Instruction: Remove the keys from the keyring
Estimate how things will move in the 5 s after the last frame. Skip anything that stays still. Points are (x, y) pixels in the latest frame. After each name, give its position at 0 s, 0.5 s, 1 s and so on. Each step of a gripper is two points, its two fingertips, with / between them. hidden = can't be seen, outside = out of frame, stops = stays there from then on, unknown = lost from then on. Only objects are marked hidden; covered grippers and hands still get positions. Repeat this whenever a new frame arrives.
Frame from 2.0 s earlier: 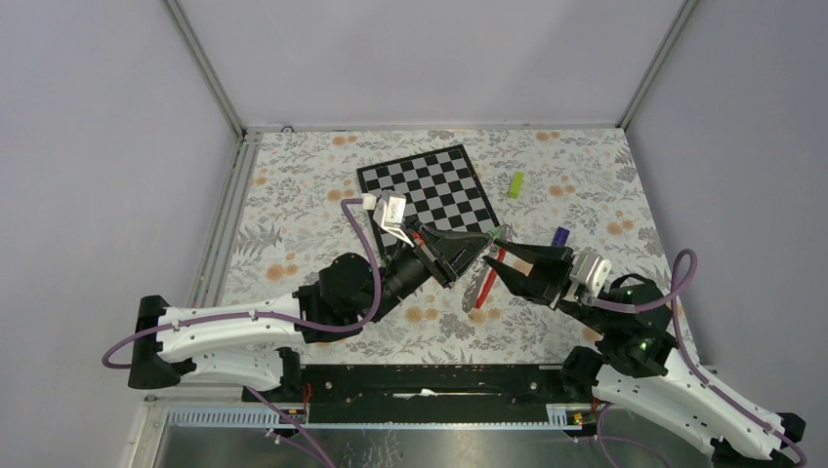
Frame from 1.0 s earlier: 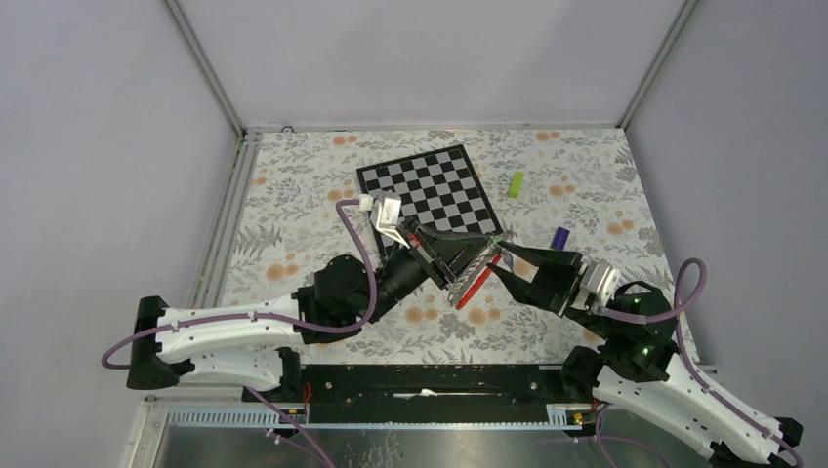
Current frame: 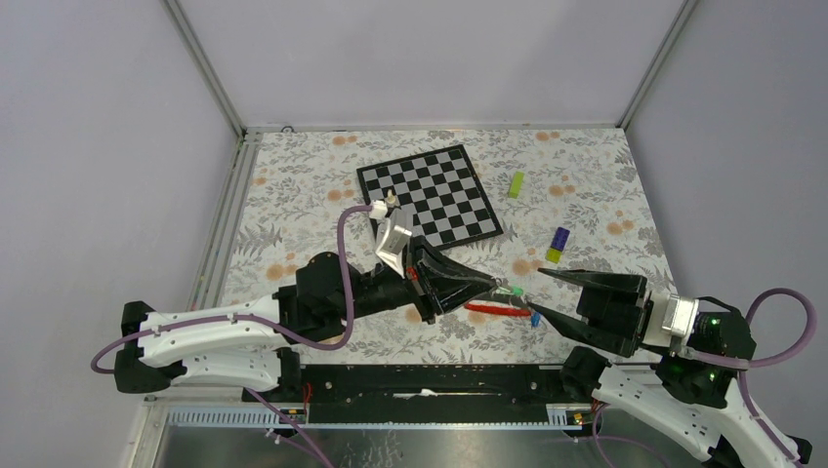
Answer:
metal keyring holder with red handle: (498, 303) (488, 314) (493, 318) (489, 291) (481, 275) (478, 271) (476, 268) (477, 275) (480, 280) stops
key with green tag: (516, 291) (503, 320) (508, 310) (505, 276) (497, 258) (494, 251) (494, 240) (488, 239) (484, 238) stops
key with blue tag: (536, 318) (506, 351) hidden hidden hidden hidden hidden hidden hidden hidden hidden
robot's left gripper: (497, 284)/(497, 284) (498, 298)/(498, 298) (498, 289)/(498, 289) (490, 261)/(490, 261) (484, 247)/(484, 247) (484, 246)/(484, 246) (488, 249)/(488, 249) stops
robot's right gripper: (528, 300)/(538, 266) (531, 299)/(542, 265) (533, 292)/(543, 264) (537, 280)/(546, 259) (487, 294)/(489, 276) (477, 283)/(480, 268) (480, 271)/(484, 256) (480, 268)/(483, 257) (482, 260)/(485, 253) (483, 255)/(483, 254) (486, 252)/(486, 251)

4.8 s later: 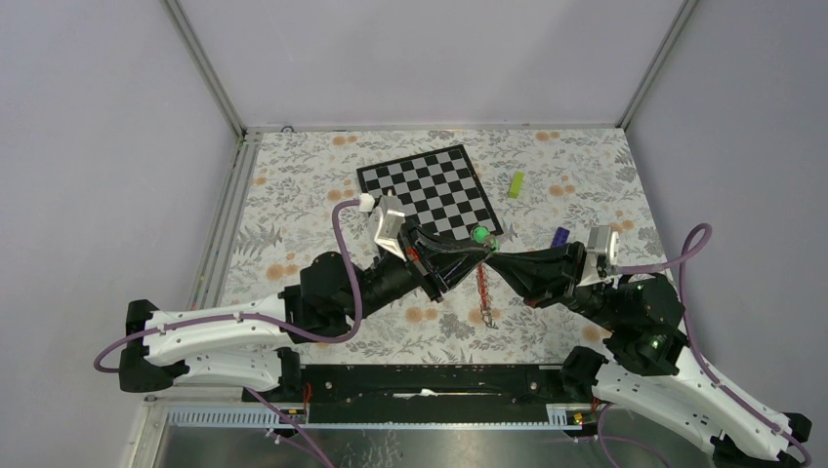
metal keyring holder with red handle: (485, 282) (488, 282) (494, 281) (494, 281) (495, 279) (495, 277) (492, 278) (483, 276) (472, 268) (475, 275) (477, 279)
key with green tag: (481, 235) (479, 239) (480, 238) (501, 256) (502, 255) (502, 255) (502, 257) (487, 256) (482, 256) (487, 257) (491, 257)
robot's right gripper: (483, 253)/(484, 253) (487, 251)/(487, 250) (489, 252)/(489, 252) (491, 257)/(492, 257) (495, 259)/(495, 259) (496, 257)/(496, 257) (492, 262)/(493, 260) (501, 290)/(506, 268) (501, 287)/(504, 274) (485, 292)/(488, 278) (482, 291)/(484, 278)

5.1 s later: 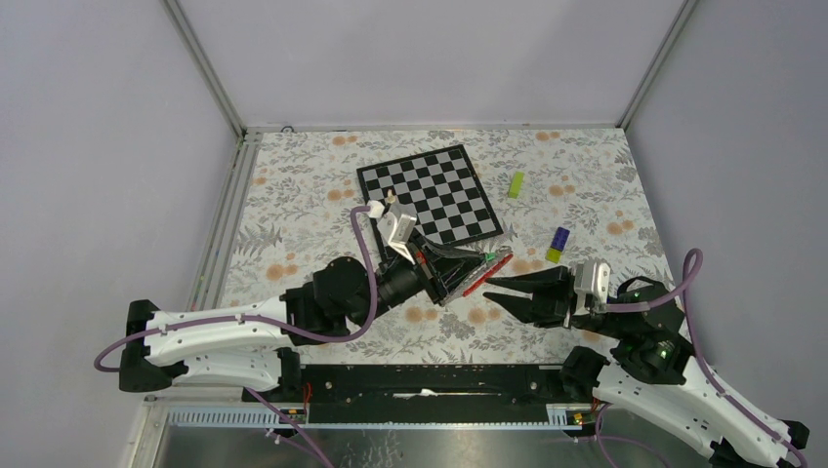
metal keyring holder with red handle: (475, 274) (476, 285) (478, 284) (478, 287) (482, 294) (487, 304) (493, 314) (492, 318) stops
key with green tag: (490, 257) (492, 261) (493, 257) (497, 260) (502, 269) (504, 283) (500, 294) (501, 299) (501, 301) (498, 300) (494, 300)
robot's left gripper: (485, 258)/(485, 258) (486, 260)/(486, 260) (487, 258)/(487, 258) (490, 259)/(490, 259) (496, 271)/(496, 271) (500, 281)/(500, 281) (498, 289)/(498, 289) (496, 290)/(496, 290) (497, 294)/(497, 294) (491, 289)/(491, 289) (491, 289)/(491, 289)
robot's right gripper: (481, 291)/(484, 278) (481, 285)/(485, 273) (482, 284)/(486, 272) (485, 281)/(489, 269) (488, 297)/(491, 282) (510, 313)/(511, 295) (539, 299)/(542, 281) (505, 289)/(508, 280) (493, 286)/(496, 276) (500, 306)/(501, 295) (497, 310)/(497, 308)

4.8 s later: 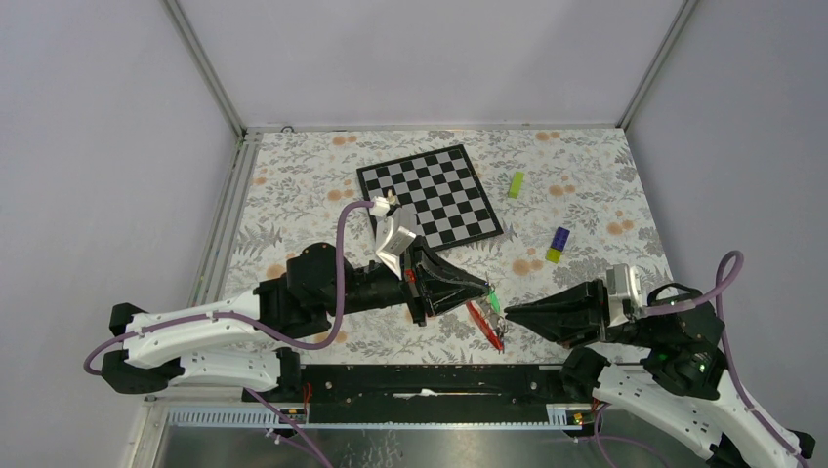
key with green tag: (494, 301) (494, 299) (496, 297) (498, 294) (506, 290) (507, 283) (505, 293) (504, 303) stops
robot's right gripper: (503, 311)/(503, 307) (488, 310)/(489, 306) (481, 306)/(481, 301) (485, 299)/(485, 293) (493, 287)/(494, 277) (496, 284)/(497, 275) (491, 281)/(491, 277) (491, 292)/(491, 286) (490, 309)/(490, 298) (490, 307)/(490, 299) (491, 300)/(491, 299)

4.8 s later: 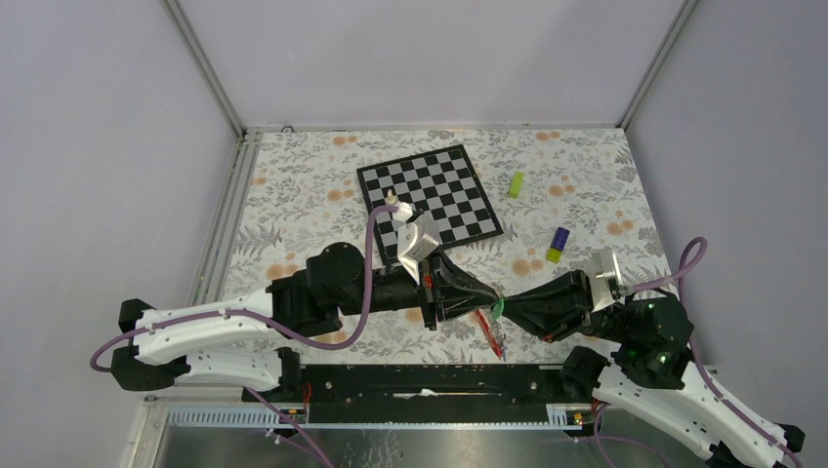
key with green tag: (498, 308) (503, 308) (508, 309) (515, 311) (507, 312) (505, 317) (504, 316) (503, 314) hidden hidden hidden
robot's right gripper: (490, 303)/(490, 300) (497, 295)/(497, 295) (500, 293)/(500, 293) (494, 294)/(494, 291) (497, 298)/(497, 292) (520, 295)/(521, 283) (515, 286)/(517, 270) (488, 305)/(488, 294) (491, 310)/(491, 300) (491, 309)/(491, 300) (505, 310)/(506, 296)

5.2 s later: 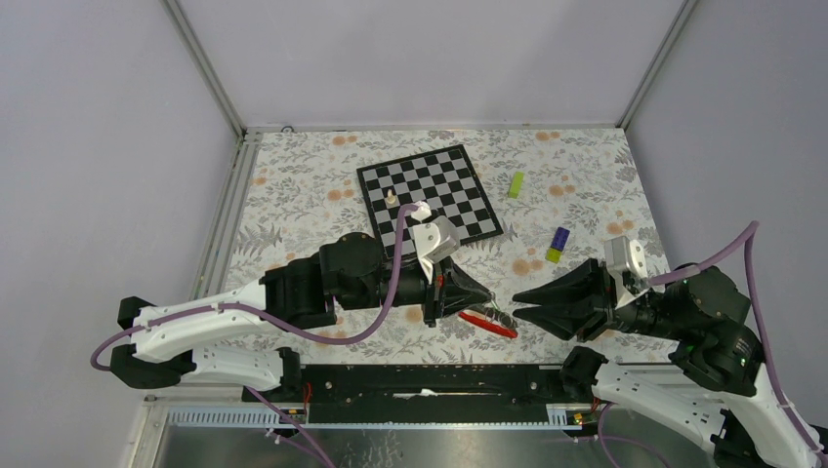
metal keyring holder with red handle: (488, 319) (489, 317) (488, 319) (489, 323) (493, 329) stops
robot's right gripper: (510, 308)/(510, 294) (495, 318)/(494, 307) (491, 318)/(491, 307) (504, 302)/(506, 288) (496, 301)/(497, 288) (495, 305)/(496, 298) (496, 300)/(496, 300) (498, 301)/(498, 301) (499, 298)/(499, 298) (498, 308)/(498, 297) (495, 309)/(495, 299)

